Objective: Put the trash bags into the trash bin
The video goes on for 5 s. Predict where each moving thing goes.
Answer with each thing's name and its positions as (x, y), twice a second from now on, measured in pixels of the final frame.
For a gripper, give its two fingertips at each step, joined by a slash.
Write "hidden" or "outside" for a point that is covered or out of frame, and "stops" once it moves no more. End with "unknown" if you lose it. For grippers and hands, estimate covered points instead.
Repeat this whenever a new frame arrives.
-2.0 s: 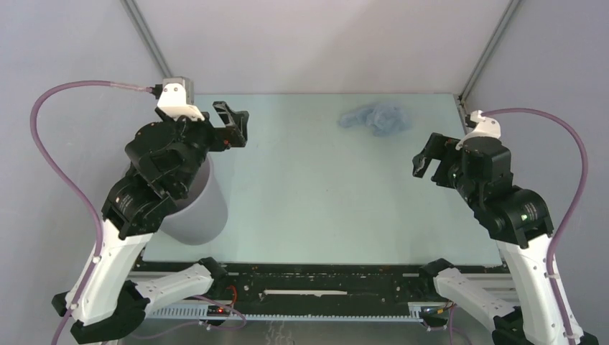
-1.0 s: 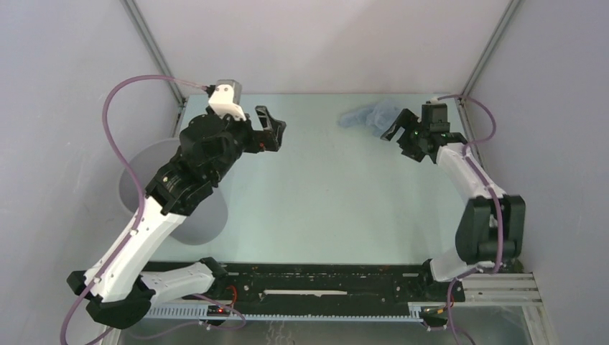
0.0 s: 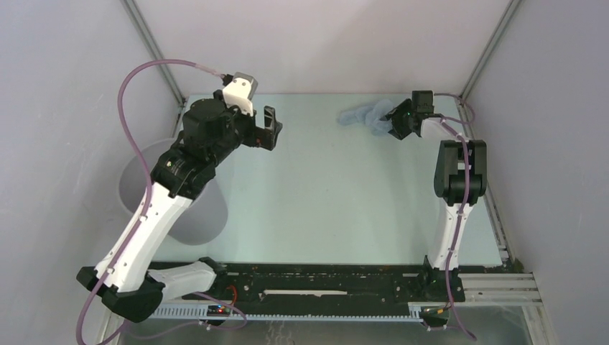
light blue plastic trash bag: (373, 116) (360, 128) (343, 176) (350, 188) (350, 191) (351, 192) (341, 190) (329, 193) (324, 185) (329, 181) (329, 185)
robot's left gripper: (249, 113)/(280, 124) (251, 113)/(282, 123) (280, 153)/(305, 154) (298, 204)/(316, 205) (308, 216)/(320, 216) (313, 209)/(313, 209) (304, 197)/(304, 197) (313, 183)/(313, 183) (320, 166)/(320, 166) (321, 160)/(321, 160) (322, 160)/(322, 160)
robot's right gripper: (383, 119)/(391, 131) (373, 136)/(373, 136) (364, 177)/(364, 177) (370, 186)/(370, 186) (370, 188)/(370, 188) (373, 192)/(373, 192) (388, 185)/(399, 192) (339, 194)/(355, 197) (322, 189)/(334, 198) (325, 187)/(335, 196) (331, 186)/(338, 192)

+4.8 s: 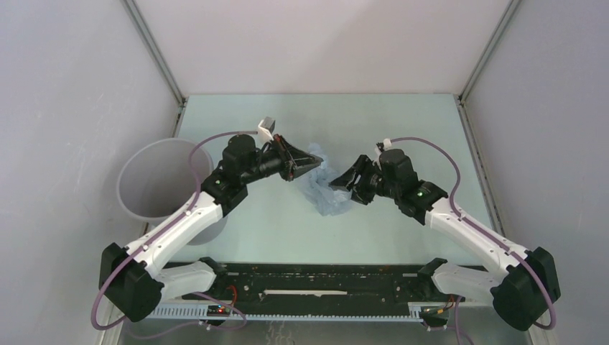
light blue plastic trash bag: (324, 183) (337, 189) (347, 194) (350, 200) (347, 200) (337, 195) (331, 109) (330, 133) (339, 117) (337, 131) (337, 120)
robot's left gripper: (322, 160)/(322, 160) (308, 182)/(313, 178) (289, 207)/(311, 209) (294, 194)/(315, 202) (314, 192)/(330, 200) (297, 187)/(297, 187) (317, 114)/(317, 114) (285, 139)/(285, 139) (309, 119)/(309, 119) (282, 141)/(282, 141) (305, 89)/(305, 89)
robot's right gripper: (331, 184)/(340, 192) (340, 190)/(340, 190) (352, 193)/(352, 193) (356, 202)/(356, 202) (355, 201)/(355, 201) (373, 205)/(373, 205) (359, 111)/(359, 111) (385, 138)/(385, 138) (388, 137)/(388, 137) (388, 142)/(388, 142) (394, 86)/(394, 86)

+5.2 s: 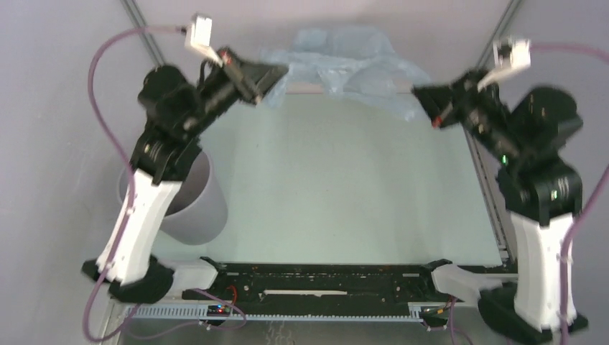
light blue plastic trash bag: (344, 67) (333, 138) (331, 150) (325, 177) (341, 90) (320, 131) (337, 151) (342, 157) (343, 150) (344, 100) (336, 62)
robot's left gripper: (290, 67)/(290, 67) (291, 186)/(291, 186) (286, 87)/(286, 87) (279, 198)/(279, 198) (294, 37)/(294, 37) (275, 208)/(275, 208) (274, 190)/(289, 190) (274, 200)/(298, 201) (284, 197)/(284, 197) (294, 73)/(294, 73) (279, 142)/(279, 142)
robot's right gripper: (411, 87)/(411, 87) (379, 192)/(379, 192) (402, 101)/(402, 101) (379, 201)/(379, 201) (387, 66)/(387, 66) (364, 198)/(364, 198) (367, 192)/(367, 192) (366, 195)/(366, 195) (374, 194)/(374, 194) (376, 78)/(376, 78) (361, 120)/(361, 120)

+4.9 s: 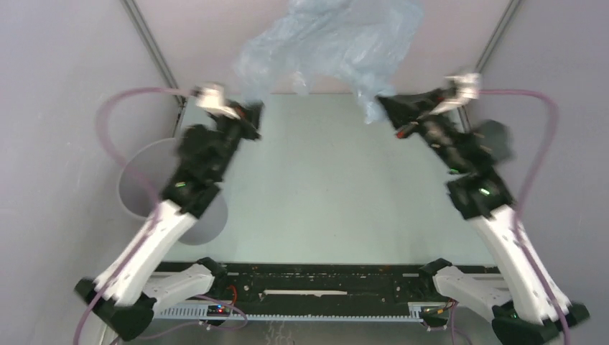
light blue plastic trash bag: (338, 44) (327, 134) (333, 80) (322, 143) (324, 93) (329, 153) (340, 171) (366, 176) (396, 187) (400, 192) (400, 195)
grey round trash bin: (172, 190) (172, 190) (172, 190) (172, 190) (172, 190) (172, 190) (172, 190) (172, 190) (172, 190) (177, 188) (205, 180)
robot's left gripper: (267, 107)/(267, 107) (288, 158)/(288, 158) (270, 56)/(270, 56) (279, 199)/(279, 199) (261, 49)/(261, 49) (278, 204)/(278, 204) (276, 151)/(278, 151) (209, 149)/(239, 144) (187, 168)/(216, 157) (214, 170)/(222, 168) (245, 164)/(246, 164)
robot's right gripper: (374, 96)/(374, 96) (370, 162)/(370, 162) (417, 65)/(417, 65) (374, 199)/(374, 199) (418, 69)/(418, 69) (375, 206)/(375, 206) (398, 158)/(398, 158) (428, 149)/(428, 149) (437, 150)/(437, 150) stops

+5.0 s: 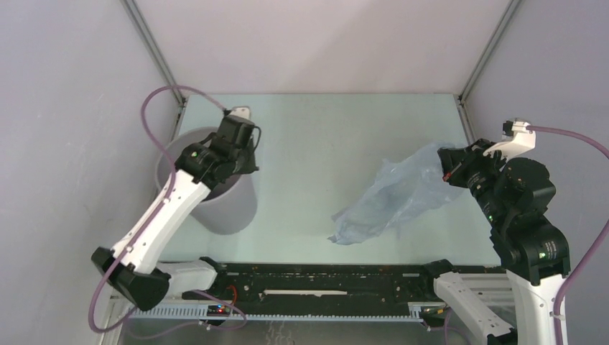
light blue plastic trash bag: (400, 195) (402, 195) (406, 193) (408, 191) (408, 187) (402, 182) (396, 165) (343, 147) (288, 132) (240, 111) (283, 100)
grey round trash bin: (207, 179) (262, 165) (276, 161) stops
robot's left gripper: (250, 163)/(251, 162) (313, 154)/(314, 154) (308, 150)/(330, 156) (333, 172)/(358, 182) (336, 215)/(363, 229) (335, 228)/(343, 232) (336, 154)/(336, 154) (268, 67)/(268, 67) (203, 49)/(203, 49) (162, 23)/(162, 23) (272, 32)/(272, 32)
robot's right gripper: (441, 148)/(441, 148) (446, 149)/(446, 149) (452, 147)/(452, 147) (449, 142)/(449, 142) (445, 137)/(445, 137) (449, 138)/(449, 138) (463, 148)/(463, 148) (432, 98)/(432, 98) (355, 53)/(355, 53) (319, 43)/(319, 43) (362, 82)/(362, 82)

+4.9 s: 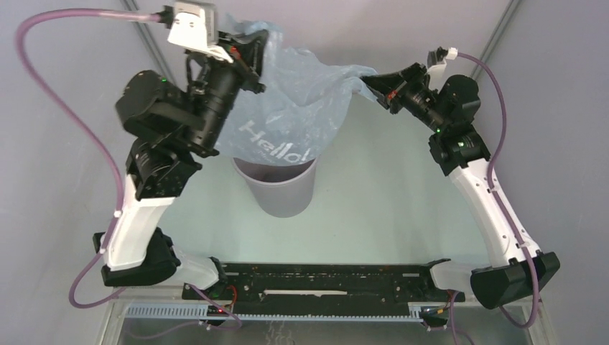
light blue plastic trash bag: (283, 100) (286, 102) (284, 100) (287, 112) (300, 130) (296, 136) stops
robot's left gripper: (262, 28)/(262, 28) (264, 55)/(269, 55) (153, 93)/(179, 87) (198, 100)/(211, 91) (274, 125)/(279, 117) (259, 145)/(268, 130) (215, 131)/(233, 118) (238, 129)/(262, 156) (290, 140)/(313, 175) (287, 152)/(303, 196) (307, 143)/(320, 170)
robot's right gripper: (359, 79)/(359, 79) (370, 84)/(370, 84) (372, 85)/(372, 85) (372, 85)/(372, 85) (360, 87)/(360, 87) (346, 91)/(346, 91) (346, 89)/(346, 89) (345, 91)/(345, 91) (345, 93)/(345, 93) (344, 96)/(344, 96) (343, 98)/(343, 98)

